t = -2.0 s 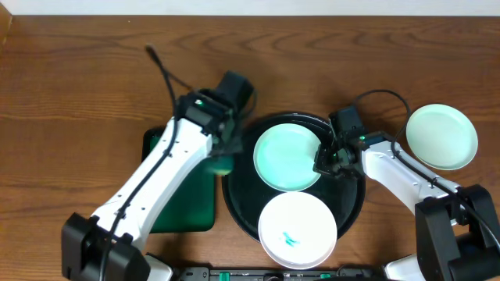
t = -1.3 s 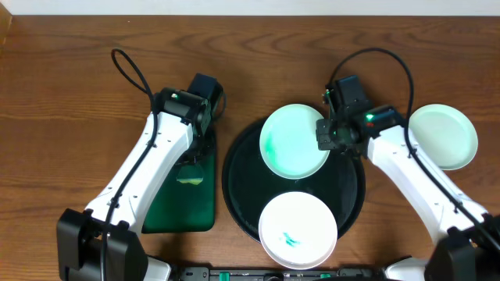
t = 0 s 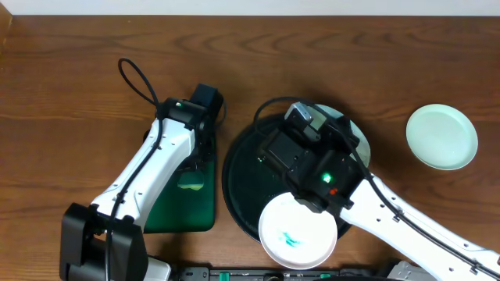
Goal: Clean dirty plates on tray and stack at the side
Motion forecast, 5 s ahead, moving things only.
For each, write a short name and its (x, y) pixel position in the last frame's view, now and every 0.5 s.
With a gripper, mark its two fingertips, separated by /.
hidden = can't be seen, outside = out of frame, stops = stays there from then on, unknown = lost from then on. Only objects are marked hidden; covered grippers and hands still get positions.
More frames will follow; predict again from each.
mint green plate: (336, 140) (330, 136) (324, 132) (329, 123) (431, 114) (447, 139) (440, 133) stops
robot's right gripper: (345, 118)/(345, 118) (343, 112)/(343, 112) (333, 118)/(333, 118) (368, 119)/(368, 119) (467, 139)/(467, 139) (473, 164)/(473, 164) (454, 144)/(462, 160) (431, 113)/(449, 131) (357, 139)/(387, 148) (310, 193)/(335, 190) (300, 201)/(322, 199)

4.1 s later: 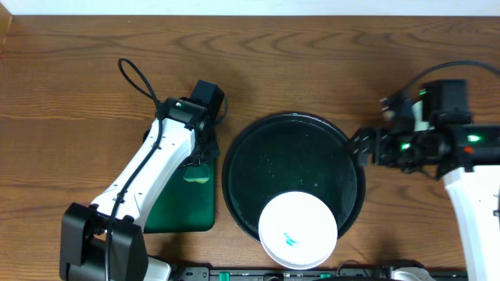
white plate: (298, 230) (298, 230) (298, 230) (292, 231) (285, 232) (271, 218) (260, 206) (258, 205) (252, 203) (249, 201) (275, 181)
robot's right gripper: (342, 151)/(374, 154) (306, 195)/(330, 192) (298, 203)/(321, 200) (304, 209)/(316, 208) (302, 215)/(315, 216) (307, 213)/(307, 213) (302, 209)/(311, 213) (289, 201)/(307, 211) (274, 209)/(284, 213) (282, 212)/(282, 212) (310, 186)/(310, 186)

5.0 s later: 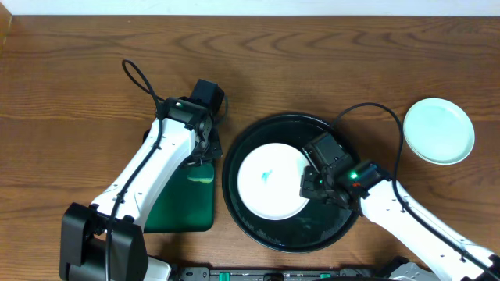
white plate: (275, 181) (287, 179) (295, 177) (294, 177) (293, 176) (286, 175) (290, 176) (291, 176) (292, 177) (284, 177) (269, 176)
green and yellow sponge: (201, 168) (238, 160) (278, 163) (301, 175) (299, 175) (267, 171) (298, 175) (293, 168) (289, 161) (276, 161) (257, 167)
round black tray: (294, 182) (294, 182) (294, 182) (294, 182) (294, 182) (294, 182) (297, 183) (298, 184) (299, 184) (292, 181) (279, 176)
rectangular green basin: (177, 179) (177, 179) (177, 179) (177, 179) (177, 179) (177, 179) (177, 179) (177, 179) (177, 179) (173, 180) (166, 182)
robot's left gripper: (197, 158)/(198, 158) (221, 154)/(223, 154) (281, 164)/(283, 164) (311, 176)/(312, 175) (289, 178)/(291, 177) (256, 173)/(258, 173) (296, 177)/(297, 176) (306, 180)/(307, 179) (286, 159)/(288, 159) (256, 155)/(258, 155) (230, 163)/(232, 163)
robot's right gripper: (310, 186)/(310, 186) (329, 183)/(329, 183) (328, 184)/(328, 184) (328, 184)/(328, 184) (327, 185)/(327, 185) (320, 186)/(320, 186) (323, 187)/(323, 187) (325, 188)/(325, 188) (325, 189)/(325, 189) (320, 186)/(320, 186) (327, 194)/(327, 194)

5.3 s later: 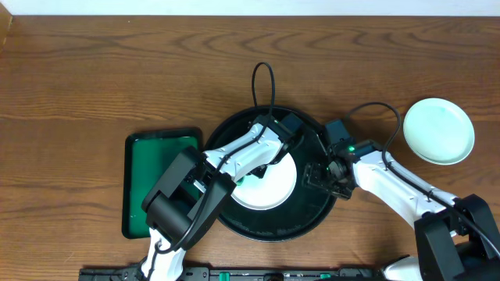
green and yellow sponge: (245, 170) (245, 170) (244, 170) (243, 169) (244, 168) (255, 169) (275, 175) (279, 183) (268, 188) (265, 188) (246, 181)
robot's left gripper: (233, 163)/(234, 164) (233, 163)/(234, 164) (233, 163)/(234, 164) (233, 164)/(235, 164) (240, 165)/(242, 165) (248, 166)/(250, 167) (290, 174)/(292, 174) (274, 185)/(276, 186) (261, 187)/(263, 187) (261, 187)/(263, 187) (239, 180)/(241, 180)
robot's right gripper: (306, 181)/(331, 190) (303, 176)/(326, 184) (289, 155)/(307, 160) (284, 168)/(301, 172) (283, 170)/(295, 173) (296, 175)/(296, 175) (296, 175)/(296, 175) (291, 180)/(291, 180) (289, 182)/(289, 182) (290, 181)/(290, 181) (291, 178)/(291, 178)

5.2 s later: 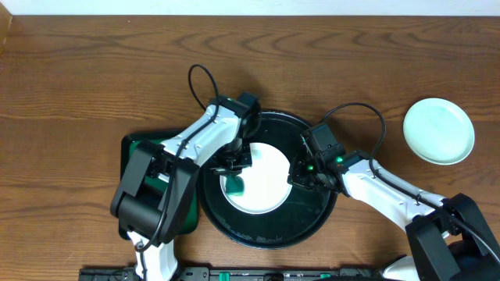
white plate: (256, 178) (256, 178) (253, 175) (250, 173) (256, 168) (273, 156) (291, 144) (303, 140) (294, 148) (285, 145) (276, 146)
green and yellow sponge: (235, 177) (234, 177) (232, 175) (229, 172) (220, 169) (196, 172) (173, 176) stops
robot's left gripper: (227, 175)/(228, 175) (226, 175)/(228, 174) (226, 174)/(227, 174) (224, 171)/(226, 171) (215, 169)/(217, 169) (183, 169)/(185, 168) (165, 169)/(167, 168) stops
robot's right gripper: (291, 178)/(292, 178) (284, 166)/(300, 173) (284, 173)/(285, 173) (283, 173)/(283, 173) (282, 173)/(282, 173) (306, 162)/(306, 162) (331, 128)/(331, 128) (327, 122)/(327, 122) (298, 131)/(298, 131) (288, 132)/(288, 132) (281, 130)/(281, 130)

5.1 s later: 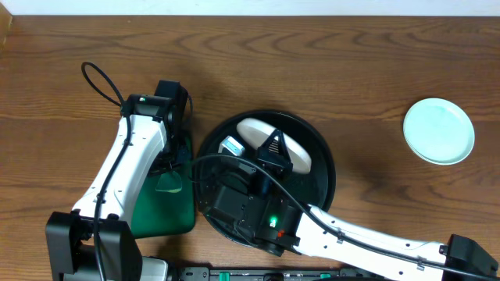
white plate: (274, 146) (287, 146) (291, 144) (353, 124) (422, 117) (432, 124) (441, 131) (441, 131) (440, 131) (440, 131) hidden
green and yellow sponge: (170, 176) (170, 176) (170, 176) (170, 176) (170, 176) (170, 176) (170, 176) (168, 176) (166, 176) (166, 181) (167, 187)
robot's left gripper: (162, 170)/(164, 169) (162, 170)/(164, 169) (162, 170)/(164, 169) (162, 170)/(164, 169) (163, 169)/(164, 168) (163, 169)/(164, 168) (163, 168)/(164, 168) (163, 168)/(165, 168) (158, 166)/(160, 165) (160, 179)/(162, 178) (152, 191)/(178, 179)
robot's right gripper: (278, 133)/(278, 133) (293, 131)/(293, 131) (309, 146)/(309, 146) (401, 125)/(401, 125) (455, 148)/(455, 148) (466, 153)/(466, 153) (461, 153)/(465, 163) (445, 137)/(463, 172) (417, 117)/(451, 148) (365, 125)/(406, 142) (357, 132)/(399, 147)

